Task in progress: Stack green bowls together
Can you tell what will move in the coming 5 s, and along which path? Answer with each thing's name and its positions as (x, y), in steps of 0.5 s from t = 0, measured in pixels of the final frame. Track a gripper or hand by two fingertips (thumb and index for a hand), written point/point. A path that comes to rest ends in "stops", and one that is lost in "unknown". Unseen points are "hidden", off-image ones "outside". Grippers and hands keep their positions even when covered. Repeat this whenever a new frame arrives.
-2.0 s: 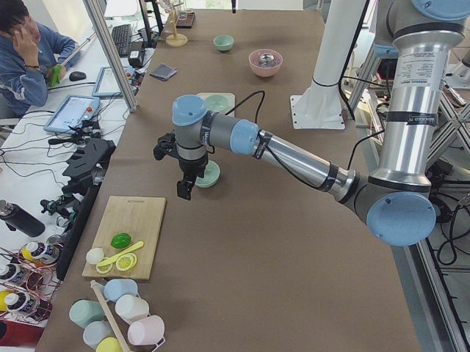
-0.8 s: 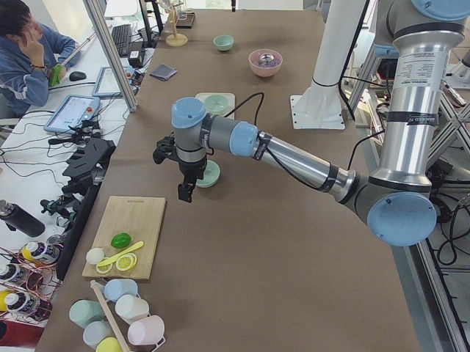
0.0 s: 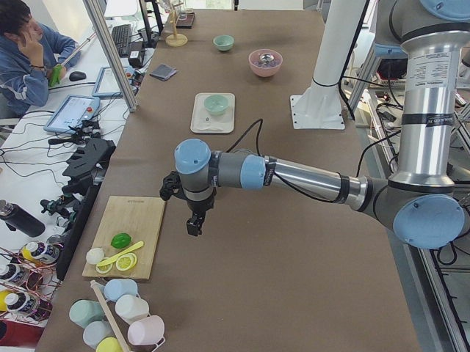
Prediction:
green bowl: (223, 43) (223, 43) (223, 43) (223, 43) (223, 43) (223, 43) (220, 46) (214, 55) (216, 73) (215, 85) (215, 93)
hand on the left: (18, 38)/(29, 27) (17, 39)/(24, 32) (15, 39)/(22, 36) (15, 41)/(23, 37) (14, 42)/(24, 38) (14, 42)/(24, 38) (15, 42)/(24, 37) stops
robot's left gripper: (200, 233)/(211, 210) (205, 232)/(213, 207) (211, 228)/(216, 203) (216, 226)/(222, 201) (217, 226)/(223, 201) (219, 225)/(224, 200) (218, 222)/(223, 197) (206, 205)/(211, 182) (198, 200)/(202, 180) (197, 195)/(202, 177) (199, 193)/(203, 175)
robot's right gripper: (236, 12)/(235, 5) (238, 14)/(237, 7) (229, 25)/(229, 19) (223, 36)/(223, 30) (224, 40)/(224, 35) (225, 42)/(225, 39) (222, 39)/(222, 39) (217, 49)/(217, 49) (220, 67)/(221, 67) (219, 83)/(220, 83) (219, 90)/(220, 89)

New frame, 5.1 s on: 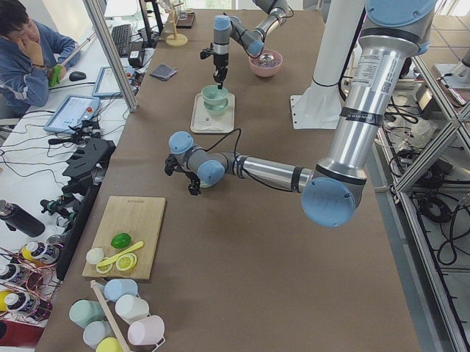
green bowl: (206, 174) hidden hidden hidden (211, 104) (213, 98) stops
hand on the left: (18, 43)/(25, 34) (18, 43)/(25, 34) (18, 43)/(25, 34) (18, 42)/(26, 34) (18, 42)/(27, 33) (18, 42)/(27, 33) (19, 42)/(28, 33) (27, 42)/(34, 33) (35, 42)/(40, 33) (38, 44)/(43, 35) (40, 45)/(46, 38)
robot's left gripper: (199, 193)/(203, 175) (202, 193)/(205, 179) (206, 182)/(206, 180) (205, 147)/(205, 146) (214, 113)/(214, 112) (217, 104)/(217, 103) (214, 105)/(214, 101) (208, 118)/(207, 103) (205, 155)/(208, 137) (205, 210)/(214, 190) (213, 229)/(220, 208)
robot's right gripper: (219, 90)/(220, 90) (217, 93)/(218, 92) (213, 88)/(218, 85) (209, 62)/(216, 59) (212, 44)/(216, 41) (219, 38)/(221, 34) (221, 37)/(223, 33) (221, 36)/(222, 32) (220, 29)/(221, 24) (223, 20)/(222, 15) (224, 16)/(224, 10)

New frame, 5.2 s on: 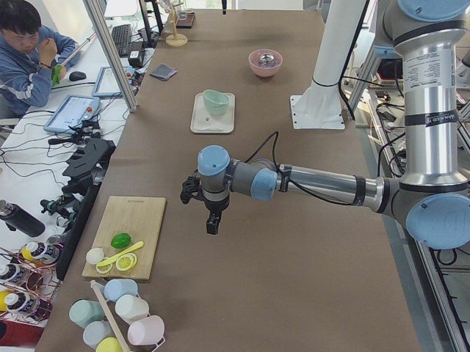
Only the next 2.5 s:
hand on the left: (40, 46)/(47, 39) (44, 54)/(52, 52) (47, 62)/(57, 64) (48, 65)/(59, 70) (48, 61)/(58, 66) (48, 58)/(57, 64)

